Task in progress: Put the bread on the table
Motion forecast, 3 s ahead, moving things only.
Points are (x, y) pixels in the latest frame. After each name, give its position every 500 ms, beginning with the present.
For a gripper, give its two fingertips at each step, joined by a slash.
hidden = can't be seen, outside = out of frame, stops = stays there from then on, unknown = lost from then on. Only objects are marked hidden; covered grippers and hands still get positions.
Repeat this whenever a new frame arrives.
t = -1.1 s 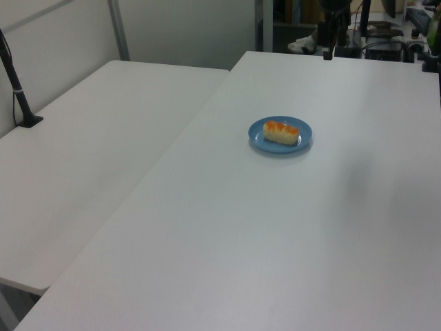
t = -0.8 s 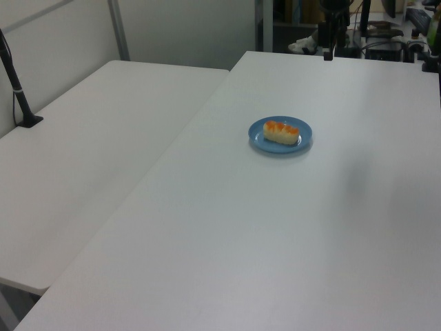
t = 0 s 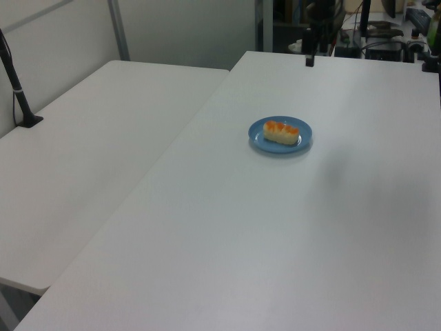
bread roll with orange topping: (281, 133) (281, 133) (281, 133) (279, 132) (287, 102) (303, 90) (309, 92)
gripper: (323, 53)/(310, 67) (296, 85)/(281, 98) (288, 119)/(275, 133) (283, 132)/(277, 139) (289, 98)/(283, 105) (309, 82)/(304, 90) (313, 89)/(305, 103)

